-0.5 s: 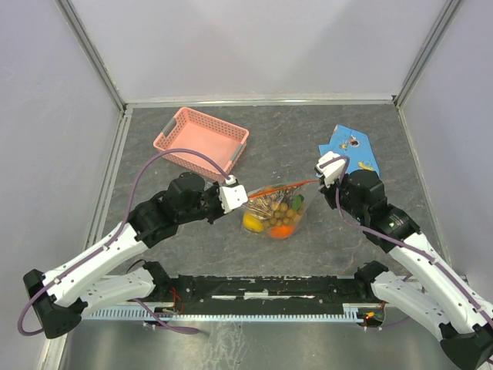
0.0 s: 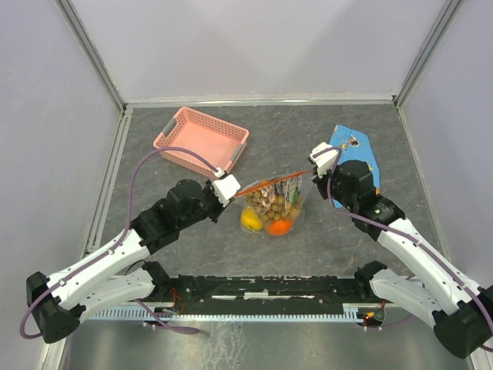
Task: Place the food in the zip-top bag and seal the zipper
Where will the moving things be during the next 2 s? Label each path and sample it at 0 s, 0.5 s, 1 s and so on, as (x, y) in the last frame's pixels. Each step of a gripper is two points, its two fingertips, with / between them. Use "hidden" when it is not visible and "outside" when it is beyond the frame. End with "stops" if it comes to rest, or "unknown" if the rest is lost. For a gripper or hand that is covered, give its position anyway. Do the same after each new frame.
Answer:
clear zip-top bag of fruit: (273, 204) (273, 197) (271, 187) (267, 177) (267, 177)
robot's left gripper: (233, 196)/(233, 196) (231, 178)/(247, 186) (172, 166)/(200, 167) (124, 191)/(150, 184) (118, 201)/(143, 192)
robot's right gripper: (315, 175)/(315, 175) (307, 164)/(314, 160) (317, 165)/(344, 156) (347, 182)/(377, 180) (358, 189)/(389, 190)

